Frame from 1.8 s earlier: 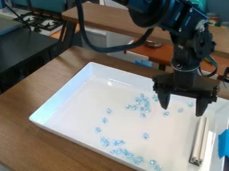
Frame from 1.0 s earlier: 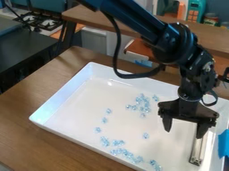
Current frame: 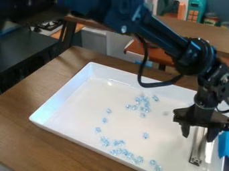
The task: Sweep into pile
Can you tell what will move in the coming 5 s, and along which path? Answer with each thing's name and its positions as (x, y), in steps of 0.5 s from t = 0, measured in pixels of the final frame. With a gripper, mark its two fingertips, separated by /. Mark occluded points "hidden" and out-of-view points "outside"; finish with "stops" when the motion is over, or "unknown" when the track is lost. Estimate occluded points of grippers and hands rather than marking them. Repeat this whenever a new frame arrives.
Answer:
silver metal bar: (199, 141) (193, 140) (168, 132) (139, 126) (108, 120) (82, 118) (83, 116) (126, 124) (173, 139) (159, 140) (145, 141)
blue translucent beads: (135, 129) (134, 129) (133, 129) (131, 129) (125, 128) (118, 127) (114, 127) (114, 127) (114, 127) (112, 126) (109, 126)
black robot gripper: (186, 137)/(209, 142) (187, 137)/(201, 140) (162, 130)/(176, 133) (133, 123)/(145, 125) (103, 116)/(113, 119) (77, 113)/(87, 117) (78, 112)/(89, 115) (120, 120)/(133, 123) (167, 135)/(182, 138) (153, 136)/(168, 139) (139, 137)/(153, 140)

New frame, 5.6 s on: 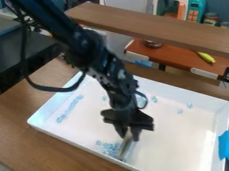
silver metal bar: (128, 141) (110, 136) (91, 130) (77, 123) (89, 121) (110, 128) (94, 128) (76, 114) (105, 108) (141, 114) (176, 119)
blue translucent beads: (107, 125) (99, 123) (94, 121) (93, 120) (93, 120) (93, 120) (91, 120) (89, 119) stops
black robot gripper: (123, 138)/(136, 141) (105, 131)/(117, 135) (86, 124)/(97, 128) (73, 118)/(83, 122) (84, 116)/(96, 120) (104, 124)/(116, 127) (89, 124)/(100, 127) (70, 110)/(80, 115) (99, 104)/(111, 107) (135, 111)/(147, 114) (170, 118)/(184, 120)

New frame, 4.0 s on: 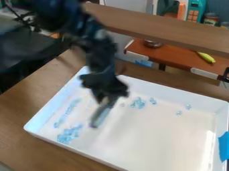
silver metal bar: (105, 108) (141, 114) (176, 119) (195, 124) (198, 125) (192, 123) (172, 118) (153, 112) (135, 107) (116, 103) (99, 104)
blue translucent beads: (89, 119) (89, 119) (89, 119) (89, 119) (89, 118) (89, 118) (88, 118) (86, 118) (82, 118) (79, 118) (74, 118)
black robot gripper: (99, 104)/(111, 107) (135, 111)/(147, 114) (170, 118)/(184, 120) (189, 122)/(203, 125) (192, 123)/(206, 125) (187, 121)/(200, 123) (167, 115)/(179, 117) (148, 109)/(159, 111) (129, 105)/(141, 105) (111, 102)/(122, 101) (93, 104)/(104, 103)

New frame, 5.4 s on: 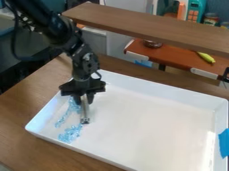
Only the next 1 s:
silver metal bar: (84, 105) (102, 104) (120, 103)
black robot gripper: (78, 105)/(90, 104) (96, 104)/(108, 103) (114, 102)/(126, 102)

